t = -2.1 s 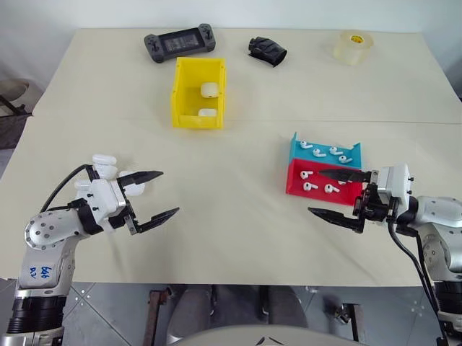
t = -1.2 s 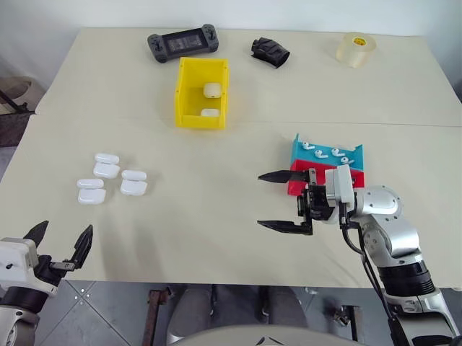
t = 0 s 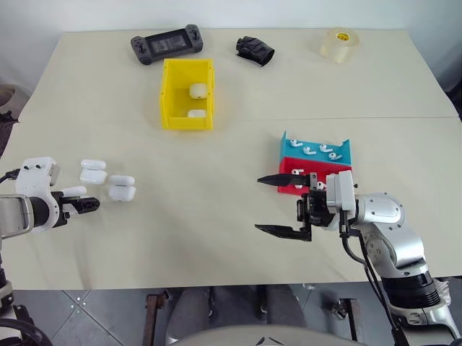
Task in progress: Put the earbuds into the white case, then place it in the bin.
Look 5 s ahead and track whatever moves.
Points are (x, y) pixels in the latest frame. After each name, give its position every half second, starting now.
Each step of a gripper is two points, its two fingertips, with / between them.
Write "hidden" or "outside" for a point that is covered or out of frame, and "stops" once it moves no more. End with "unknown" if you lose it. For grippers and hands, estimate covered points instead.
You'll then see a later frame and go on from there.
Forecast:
white earbud charging case: (74, 199) (74, 199) (74, 199) (71, 199) (115, 190) (173, 177) (221, 191) (254, 205) (268, 210) stops
left gripper: (92, 202)/(100, 204) (90, 203)/(97, 205) (89, 202)/(96, 205) (84, 201)/(90, 205) (123, 187)/(132, 202) (173, 168)/(187, 197) (220, 179)/(232, 213) (254, 190)/(262, 227) (269, 194)/(278, 232) stops
right gripper: (257, 180)/(255, 226) (257, 180)/(253, 224) (253, 182)/(248, 227) (253, 182)/(248, 226) (276, 178)/(266, 220) (306, 173)/(289, 212) (337, 172)/(317, 207) (352, 167)/(334, 200) (329, 170)/(320, 201) (325, 174)/(320, 198) (327, 174)/(322, 195)

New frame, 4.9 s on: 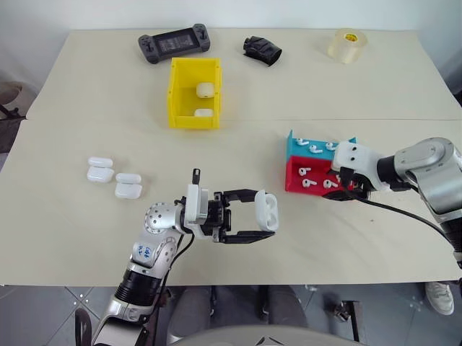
white earbud charging case: (266, 211) (266, 210) (266, 210) (266, 210) (265, 208) (264, 207) (254, 202) (253, 180) (245, 193) (239, 197) (243, 196)
left gripper: (267, 195)/(275, 233) (267, 194)/(275, 232) (267, 194)/(275, 232) (267, 194)/(275, 231) (266, 193)/(275, 230) (265, 192)/(274, 228) (256, 187)/(264, 223) (253, 169)/(263, 203) (245, 182)/(255, 215) (240, 185)/(250, 217) (243, 184)/(254, 217)
right gripper: (327, 172)/(322, 196) (326, 180)/(323, 190) (329, 177)/(330, 190) (330, 175)/(334, 188) (327, 176)/(331, 188) (325, 177)/(328, 188) (324, 162)/(324, 173) (299, 169)/(295, 177) (332, 164)/(325, 175) (355, 161)/(338, 192) (319, 157)/(311, 188)

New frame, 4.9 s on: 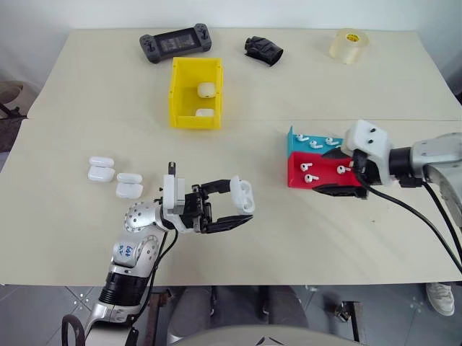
white earbud charging case: (243, 195) (247, 199) (247, 199) (246, 197) (245, 193) (246, 179) (251, 171) (253, 170) stops
white earbud: (310, 178) (310, 178) (309, 176) (312, 169) (319, 159) (297, 141) (269, 145) (263, 150) (265, 153) (269, 156) (269, 158)
left gripper: (243, 184)/(253, 216) (247, 187)/(257, 219) (247, 187)/(258, 219) (246, 185)/(257, 217) (245, 181)/(256, 213) (246, 171)/(257, 202) (251, 165)/(261, 196) (253, 164)/(263, 194) stops
right gripper: (321, 156)/(312, 188) (310, 164)/(308, 186) (307, 167)/(306, 181) (310, 163)/(308, 174) (317, 153)/(314, 164) (296, 135)/(290, 145) (268, 139)/(261, 149) (263, 144)/(255, 154) (266, 147)/(259, 156) (269, 149)/(263, 159) (270, 151)/(265, 161)

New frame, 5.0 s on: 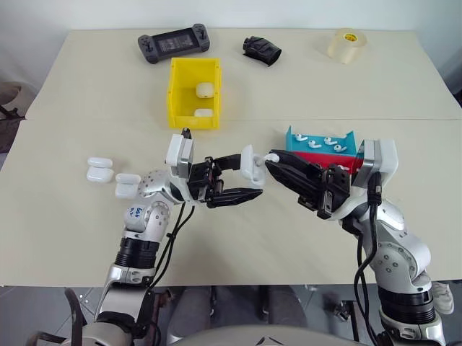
white earbud charging case: (253, 167) (253, 174) (254, 181) (246, 185) (235, 192) (238, 197) (240, 203) (239, 200) (242, 193) (242, 195) (241, 197)
red and blue tray: (323, 161) (323, 161) (323, 161) (323, 161) (321, 160) (322, 160) (323, 159) (322, 157) (318, 153) stops
white earbud: (269, 158) hidden hidden hidden (297, 274) stops
left gripper: (253, 161)/(263, 191) (253, 165)/(262, 198) (254, 170)/(262, 205) (246, 173)/(256, 208) (235, 181)/(248, 213) (237, 185)/(250, 220) (239, 189)/(252, 226) (238, 187)/(253, 222) (241, 180)/(256, 216) (241, 182)/(255, 218) (240, 184)/(254, 221)
right gripper: (270, 151)/(265, 161) (267, 155)/(263, 173) (265, 160)/(260, 184) (302, 164)/(294, 194) (352, 169)/(336, 202) (326, 163)/(321, 195) (300, 158)/(305, 188) (302, 163)/(308, 187) (300, 165)/(304, 180) (300, 165)/(302, 177) (298, 167)/(299, 177)

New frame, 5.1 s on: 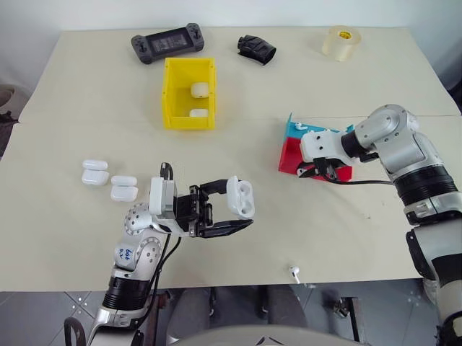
white earbud charging case: (240, 197) (235, 197) (238, 193) (243, 187) (248, 183) (247, 180) (244, 185) (248, 187) (250, 187) (250, 189) (244, 192)
white earbud: (302, 172) (296, 166) (278, 159) (261, 161) (250, 163) (259, 165) (253, 166) (255, 171) (258, 171) (258, 175) (251, 181)
left gripper: (240, 185)/(253, 221) (234, 185)/(248, 220) (238, 182)/(251, 215) (242, 178)/(255, 210) (248, 174)/(259, 207) (247, 172)/(260, 204) (244, 175)/(256, 208) (248, 177)/(259, 211) (250, 177)/(261, 211) (250, 178)/(261, 213) (244, 180)/(255, 215)
right gripper: (297, 167)/(299, 177) (292, 161)/(290, 172) (276, 153)/(271, 165) (259, 154)/(254, 166) (249, 155)/(243, 167) (258, 158)/(251, 169) (252, 158)/(245, 169) (254, 163)/(248, 175) (256, 164)/(250, 175) (269, 169)/(263, 183) (323, 178)/(308, 199)

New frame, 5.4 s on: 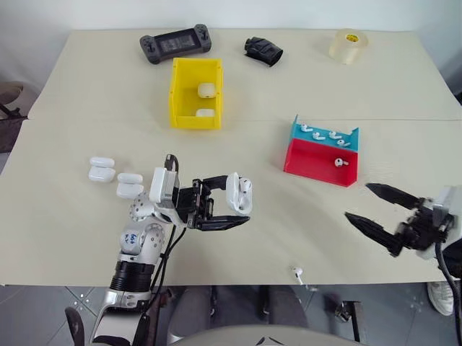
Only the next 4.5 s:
white earbud charging case: (239, 195) (241, 203) (244, 203) (246, 202) (243, 203) stops
red and blue tray: (322, 152) (322, 152) (321, 154) (318, 156) (318, 156) (318, 156) (317, 157) (316, 160) (317, 166) (318, 173)
left gripper: (239, 181)/(250, 218) (242, 188)/(252, 228) (244, 188)/(256, 227) (245, 188)/(259, 225) (243, 189)/(256, 225) (242, 190)/(254, 226) stops
right gripper: (366, 185)/(345, 213) (371, 130)/(349, 158) (354, 118)/(336, 146) (339, 123)/(324, 149) (328, 133)/(317, 156) (319, 143)/(313, 160) (317, 145)/(312, 157) (315, 148)/(311, 156) (314, 155)/(310, 163) (313, 161)/(310, 170)

